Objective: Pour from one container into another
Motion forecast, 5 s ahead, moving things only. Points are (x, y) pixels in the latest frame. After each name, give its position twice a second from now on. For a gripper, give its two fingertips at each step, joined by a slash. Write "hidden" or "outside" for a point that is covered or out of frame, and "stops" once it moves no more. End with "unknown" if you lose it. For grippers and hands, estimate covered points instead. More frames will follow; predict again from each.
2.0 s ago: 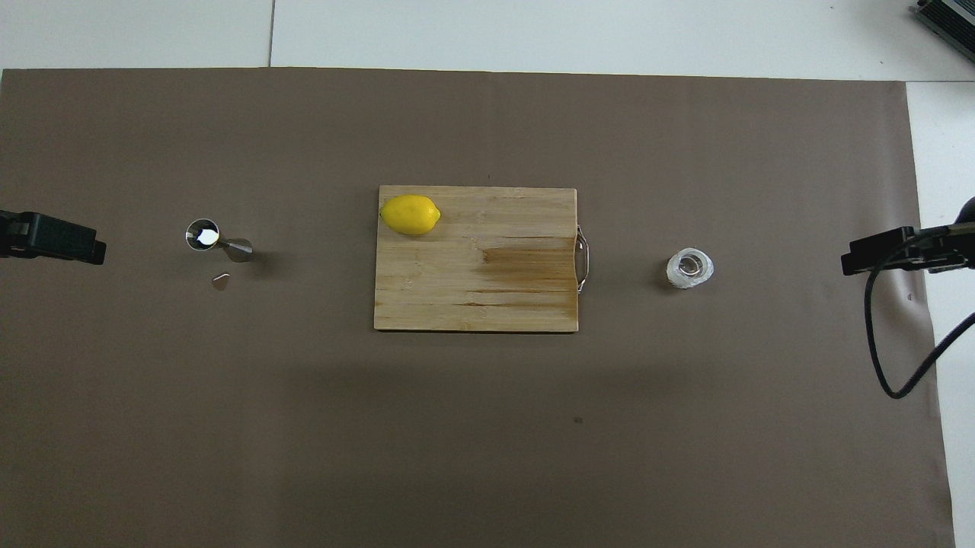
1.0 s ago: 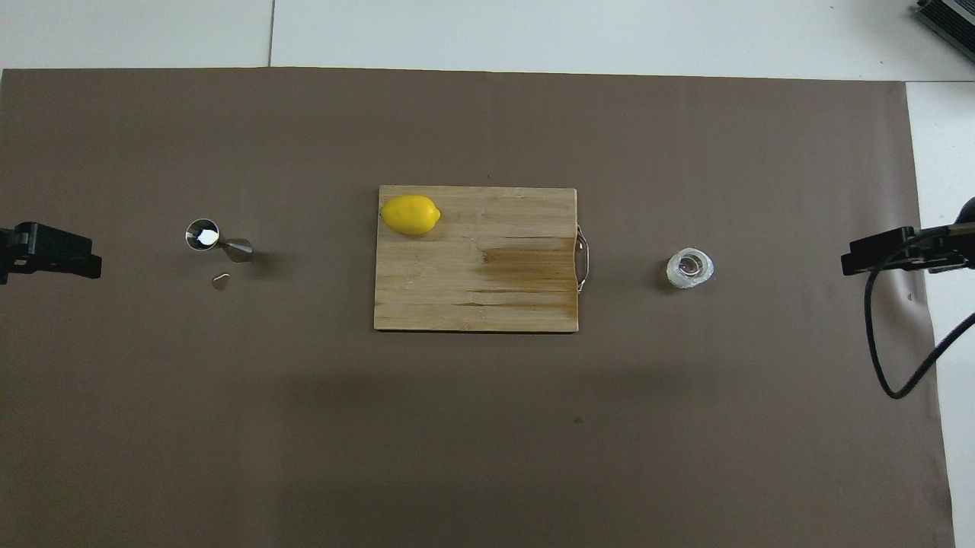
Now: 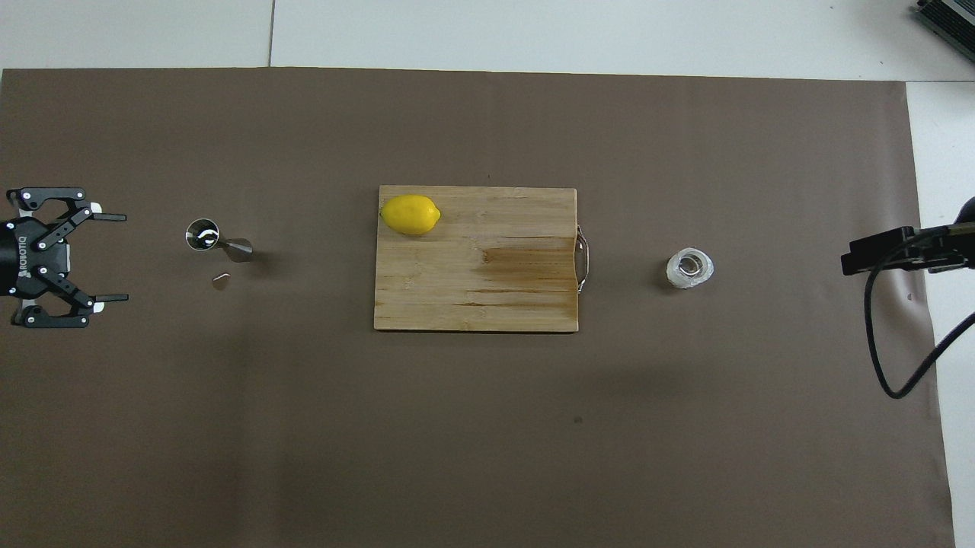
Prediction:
robot's left gripper: (118, 221)/(116, 295) (112, 204)/(143, 263) (138, 228)/(175, 274) (166, 226)/(206, 264) (178, 221)/(218, 256) (175, 219)/(218, 254) (182, 214)/(224, 247) stops

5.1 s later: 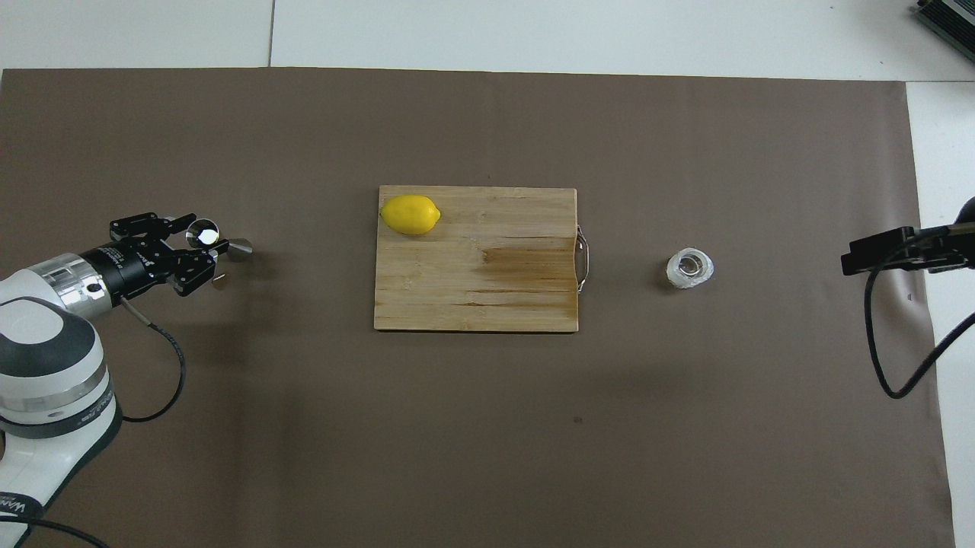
metal jigger: (218, 239) (218, 239) (219, 233) (248, 213) (312, 195) (399, 197) (470, 214) (507, 236) (518, 249) stops
robot's left gripper: (189, 217)/(221, 241) (194, 219)/(219, 238) (195, 218)/(219, 237) (213, 193)/(237, 215) (283, 161)/(305, 188) (382, 171)/(405, 200) (468, 195)/(492, 222) (502, 217)/(525, 241) (514, 231)/(536, 255) (499, 228)/(533, 262) (501, 222)/(542, 266)

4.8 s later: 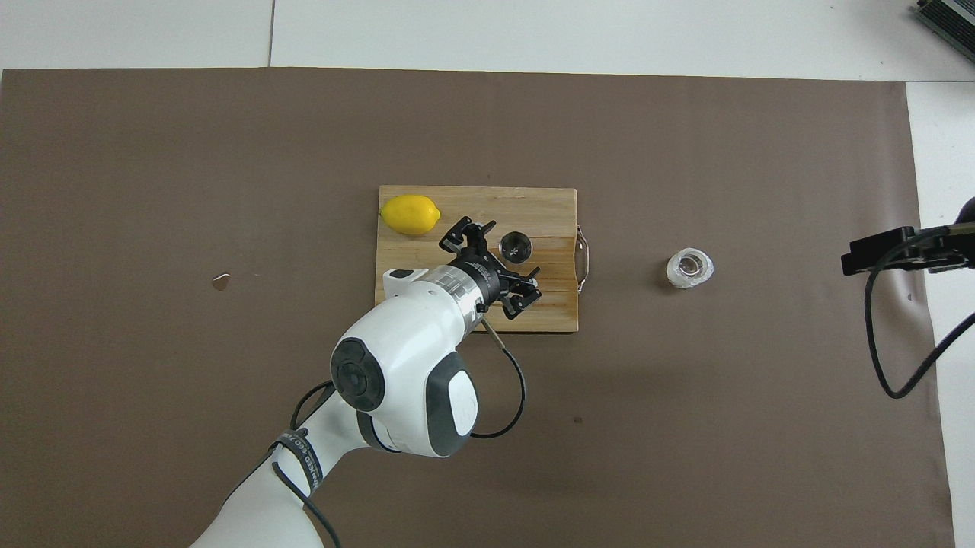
small clear glass: (689, 269) (689, 269) (689, 269) (689, 269) (689, 269) (689, 269) (689, 269) (689, 270) (688, 274) (686, 274) (668, 266)
robot's left gripper: (495, 223)/(536, 266) (477, 198)/(516, 249) (411, 166)/(425, 231) (337, 163)/(318, 223) (285, 184)/(232, 216) (229, 203)/(162, 213) (183, 235)/(105, 239) (150, 254)/(65, 255) (135, 249)/(50, 252) (140, 276)/(55, 279) (140, 277)/(55, 280)
robot's right gripper: (930, 263)/(852, 264) (885, 245)/(821, 275) (825, 232)/(799, 293) (753, 224)/(756, 284) (745, 218)/(749, 275) (715, 240)/(722, 294) (699, 246)/(704, 298) (682, 252)/(685, 303) (680, 256)/(682, 292) (679, 259)/(681, 286) (660, 252)/(660, 277)

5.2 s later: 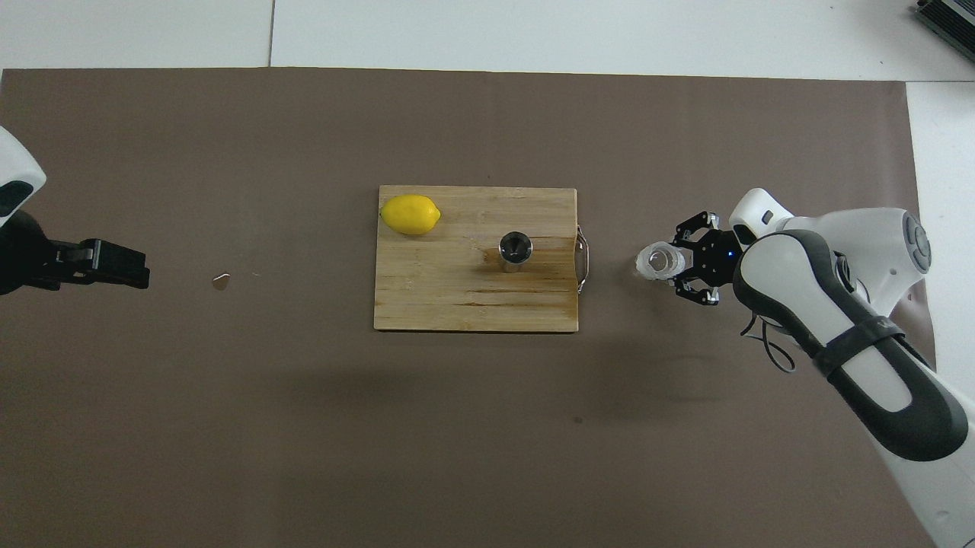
small clear glass: (658, 262) (640, 251) (604, 236) (581, 230) (566, 229) (557, 231) (551, 231) hidden hidden (563, 224) (559, 229)
robot's right gripper: (658, 249)/(658, 274) (634, 237)/(632, 263) (615, 223)/(611, 251) (592, 217)/(586, 246) (585, 214)/(580, 244) (579, 212)/(576, 243) (572, 203)/(573, 234) (564, 200)/(569, 230) (562, 199)/(569, 229) (561, 201)/(569, 231) (558, 206)/(567, 235)

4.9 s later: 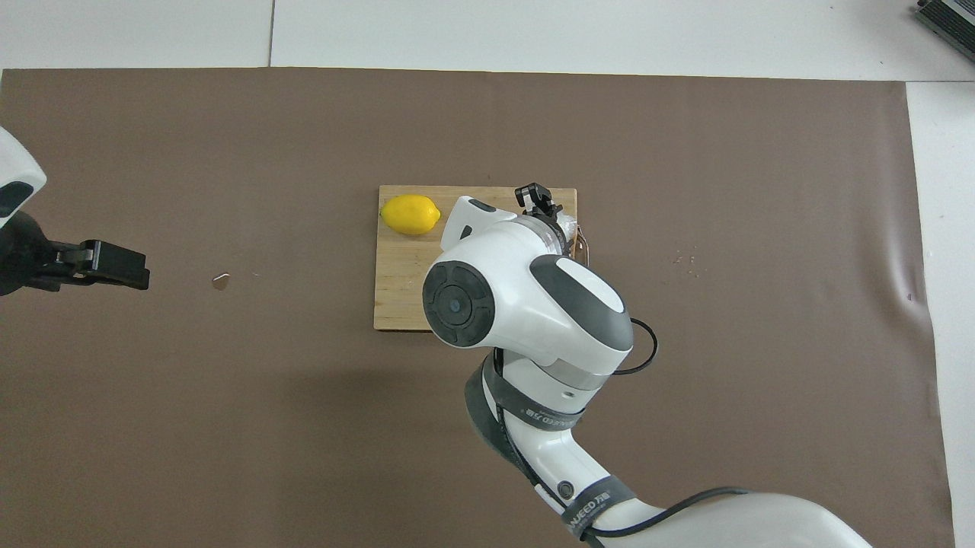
small clear glass: (559, 228) (558, 230) (558, 230) hidden hidden (553, 230) (586, 232) (626, 244) (666, 260) (687, 271) (693, 274)
robot's right gripper: (559, 204)/(568, 234) (558, 206)/(567, 235) (557, 206)/(566, 235) (558, 206)/(564, 236) (562, 205)/(565, 236) (573, 208)/(573, 239) (595, 213)/(596, 242) (627, 225)/(628, 252) (662, 241)/(665, 268) (688, 257)/(690, 283) (690, 253)/(694, 289)

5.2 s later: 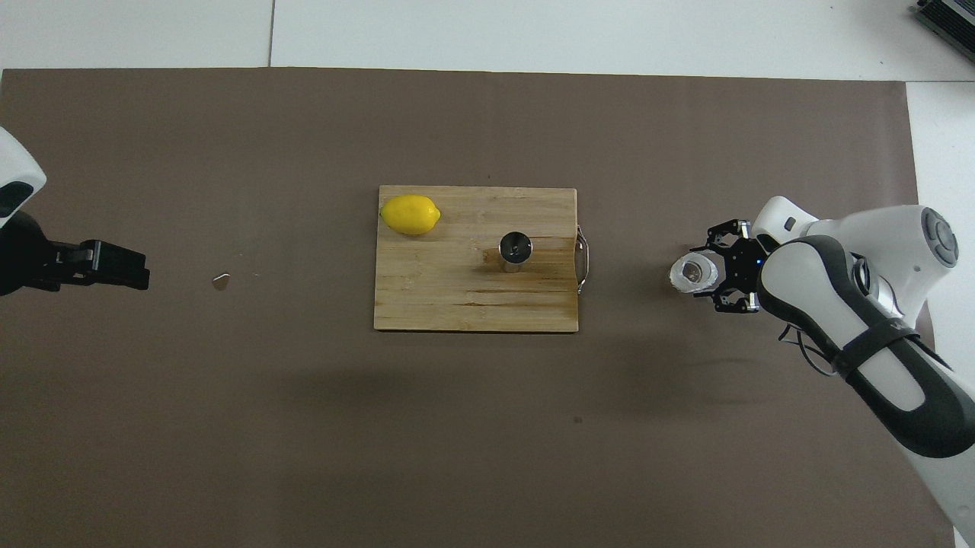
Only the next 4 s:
robot's right gripper: (694, 241)/(698, 290) (720, 214)/(719, 271) (757, 215)/(739, 275) (818, 218)/(766, 264) (866, 223)/(790, 234) (874, 237)/(796, 231) (906, 252)/(827, 242) (920, 257)/(841, 246) unknown

